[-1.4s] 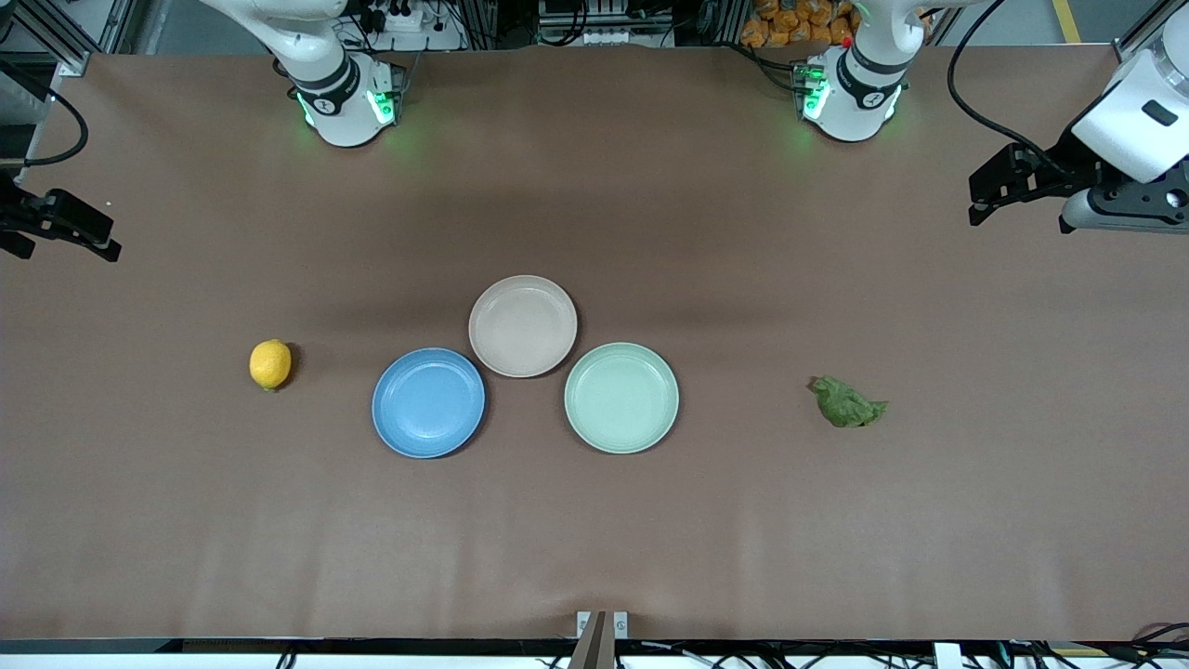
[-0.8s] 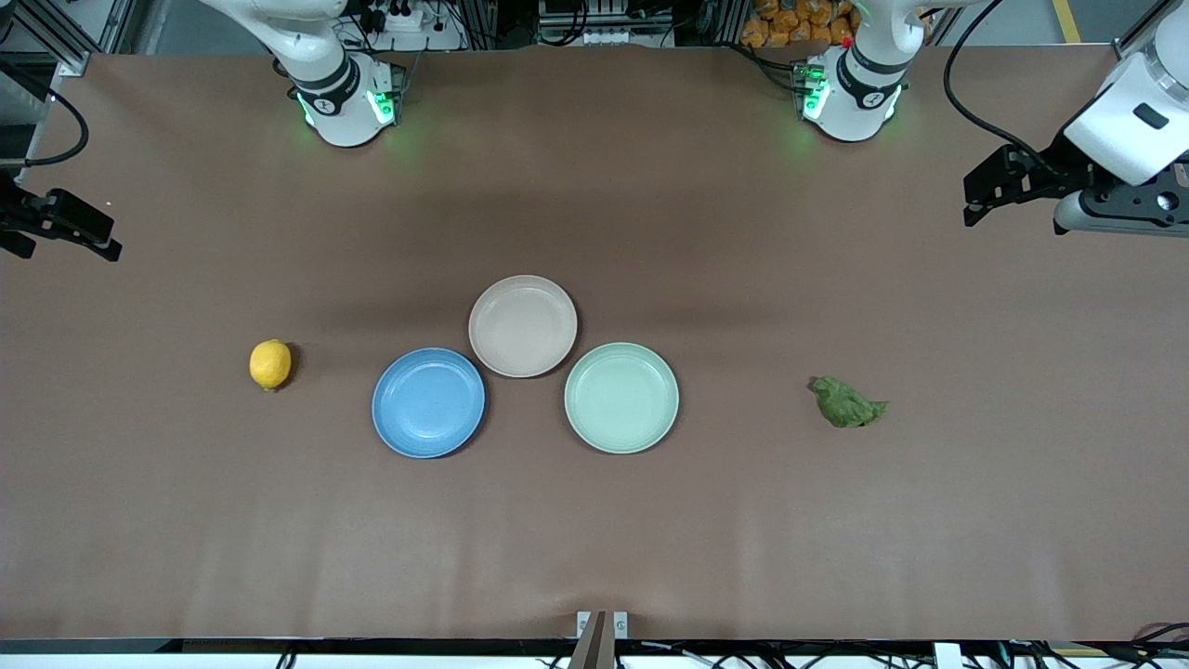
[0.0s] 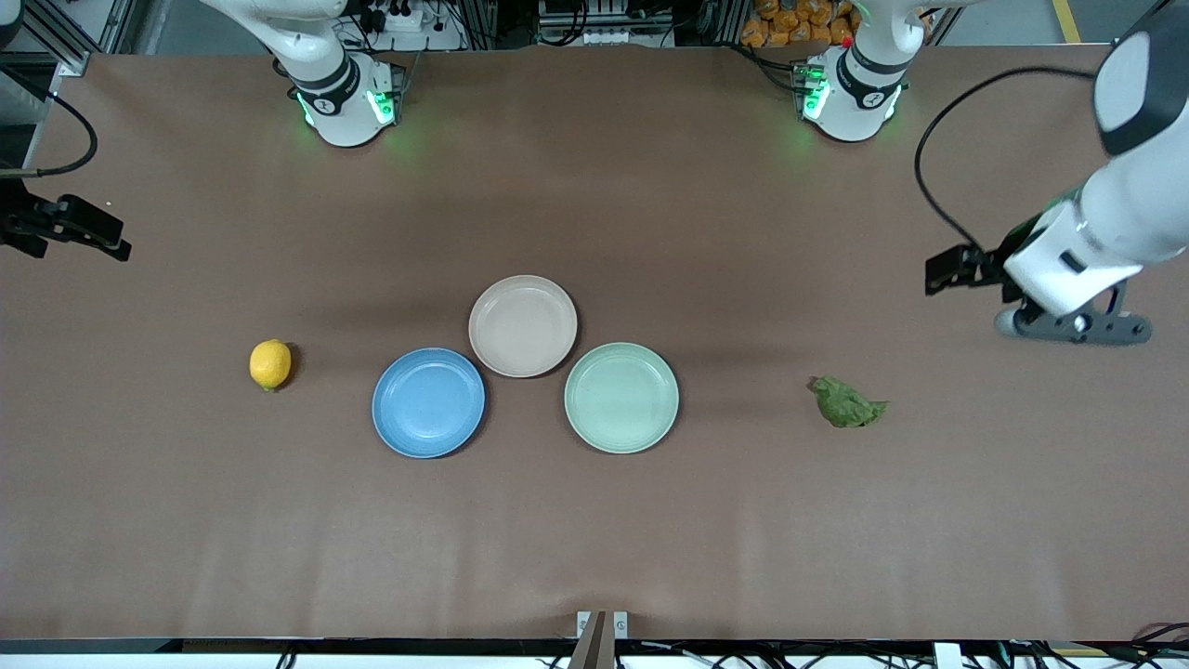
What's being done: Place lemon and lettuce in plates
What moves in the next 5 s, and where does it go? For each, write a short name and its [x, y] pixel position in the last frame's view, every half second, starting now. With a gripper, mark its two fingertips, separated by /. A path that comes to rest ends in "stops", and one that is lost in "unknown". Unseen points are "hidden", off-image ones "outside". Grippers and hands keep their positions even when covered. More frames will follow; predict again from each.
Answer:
robot's left gripper: [930, 289]/[1001, 295] [899, 348]/[961, 353] [866, 386]/[923, 387] [843, 399]/[896, 399] [834, 395]/[883, 394] [826, 398]/[874, 396] [819, 399]/[866, 398] [827, 402]/[853, 402] [841, 406]/[843, 406] [840, 411]/[843, 411] [825, 410]/[827, 410]
robot's right gripper: [48, 251]/[125, 254] [65, 264]/[139, 266] [73, 284]/[142, 288] [88, 301]/[154, 306] [123, 326]/[181, 332] [169, 346]/[222, 353] [188, 348]/[239, 354] [210, 356]/[257, 362] [234, 363]/[280, 368] [243, 365]/[288, 369] [248, 364]/[293, 368]

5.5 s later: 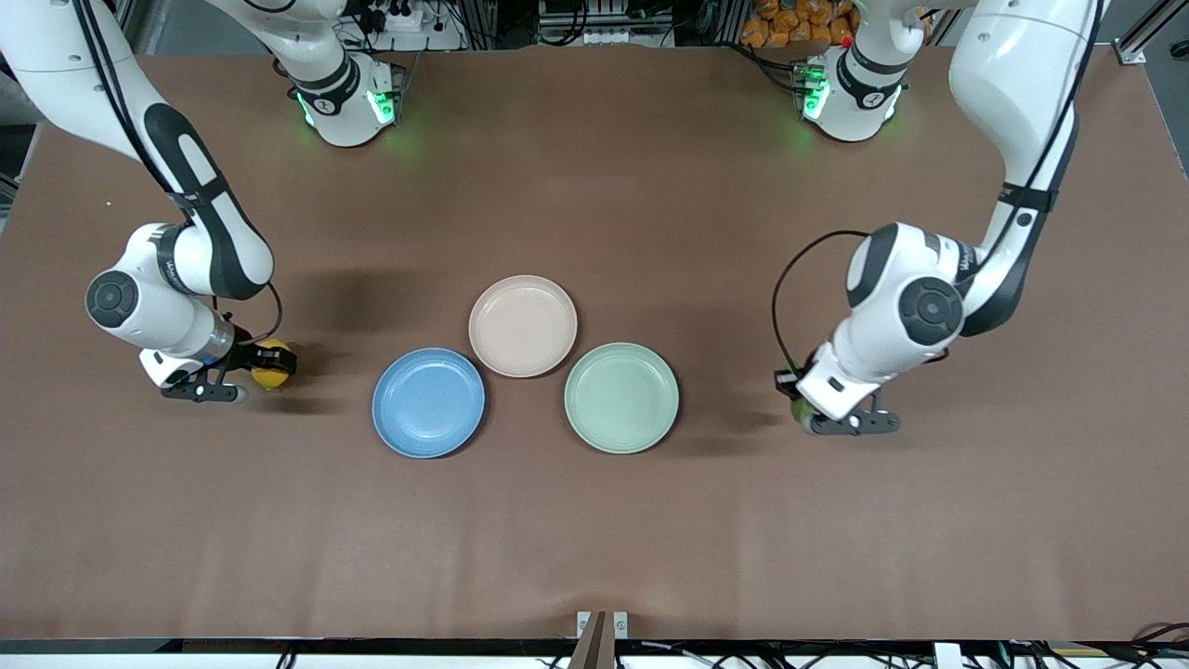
yellow lemon: [271, 364] [267, 366] [263, 366] [292, 371] [332, 375] [382, 372] [414, 381] [421, 386] stops
green lettuce leaf: [816, 403] hidden hidden hidden hidden [556, 297] [546, 302] [544, 310] [534, 324] stops
robot's left gripper: [792, 396]/[794, 396] [728, 357]/[730, 357] [668, 327]/[670, 327] [619, 307]/[622, 307] [580, 301]/[583, 300] [547, 291]/[550, 291] [527, 294]/[529, 294] [530, 304]/[532, 304] [521, 312]/[552, 306] [531, 323]/[579, 313] [594, 351]/[644, 339]
robot's right gripper: [254, 367]/[292, 369] [255, 370]/[284, 371] [247, 370]/[276, 372] [260, 376]/[290, 377] [319, 380]/[349, 383] [371, 375]/[402, 378] [401, 385]/[431, 389] [406, 390]/[436, 394] [408, 391]/[437, 394] [414, 395]/[443, 398] [400, 396]/[445, 402]

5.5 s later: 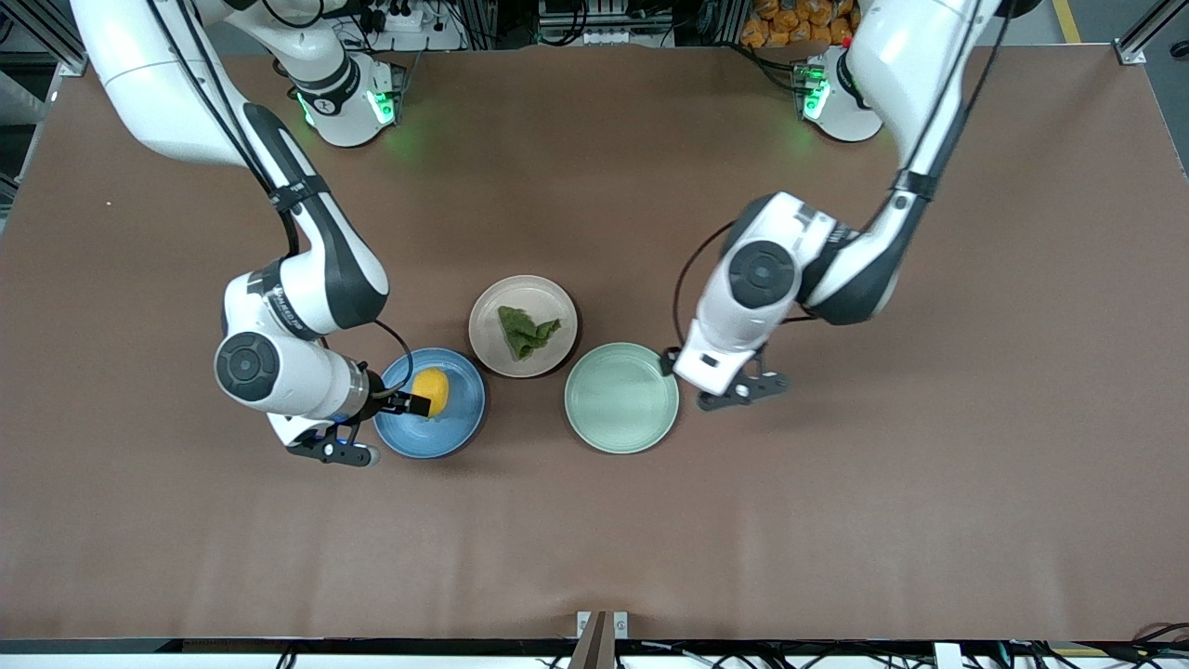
robot's left gripper: [678, 373]/[730, 360] [726, 385]/[779, 369] [778, 396]/[829, 375] [791, 376]/[840, 354] [809, 359]/[857, 335] [812, 340]/[860, 316] [826, 312]/[873, 285] [835, 329]/[886, 302] [852, 340]/[911, 320] [870, 318]/[937, 306] [915, 256]/[991, 251]
robot's right gripper: [372, 400]/[422, 408] [313, 398]/[364, 413] [249, 393]/[301, 412] [212, 389]/[265, 410] [153, 389]/[207, 406] [84, 369]/[141, 392] [76, 341]/[140, 363] [96, 300]/[163, 318] [81, 284]/[151, 302] [76, 288]/[149, 302] [59, 285]/[130, 295]

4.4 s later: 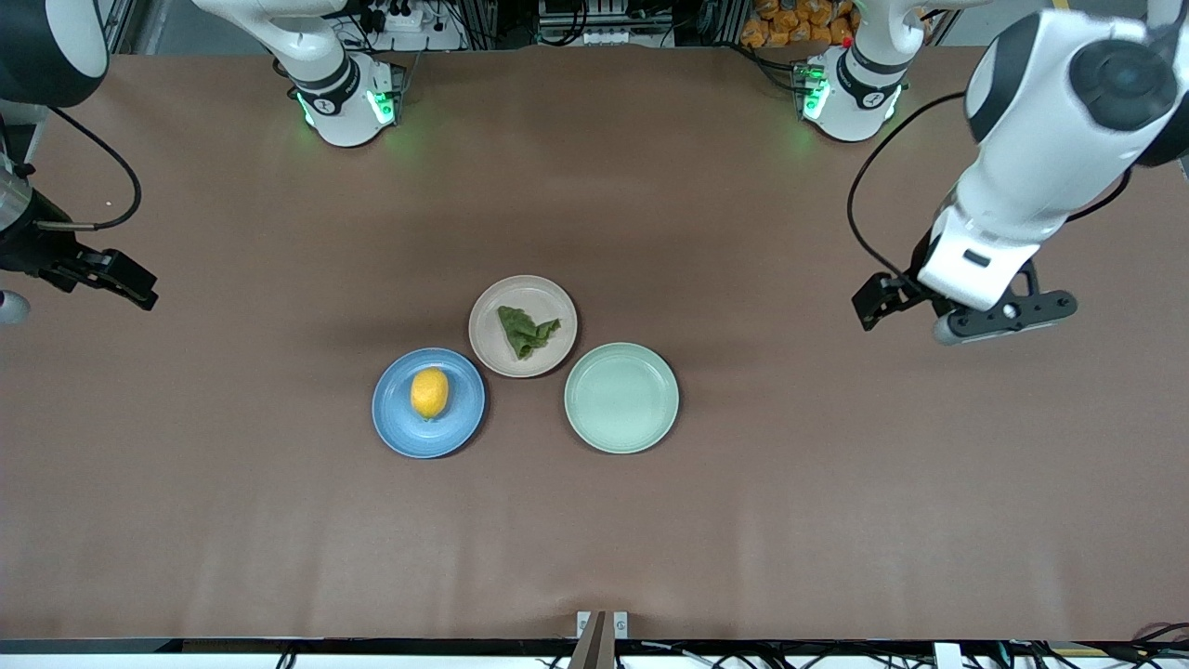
robot's left gripper: [866, 326]/[932, 312] [906, 267]/[982, 262] [942, 236]/[1022, 231] [951, 213]/[1033, 215] [972, 191]/[1057, 192] [964, 183]/[1049, 185] [951, 179]/[1034, 184] [952, 181]/[1036, 186] [943, 205]/[1024, 209] [944, 209]/[1025, 214] [950, 216]/[1032, 220]
robot's right gripper: [77, 286]/[150, 303] [59, 288]/[131, 298] [86, 268]/[157, 275] [79, 255]/[152, 260] [72, 256]/[147, 258] [63, 259]/[140, 260] [60, 260]/[138, 260] [39, 258]/[121, 258] stops

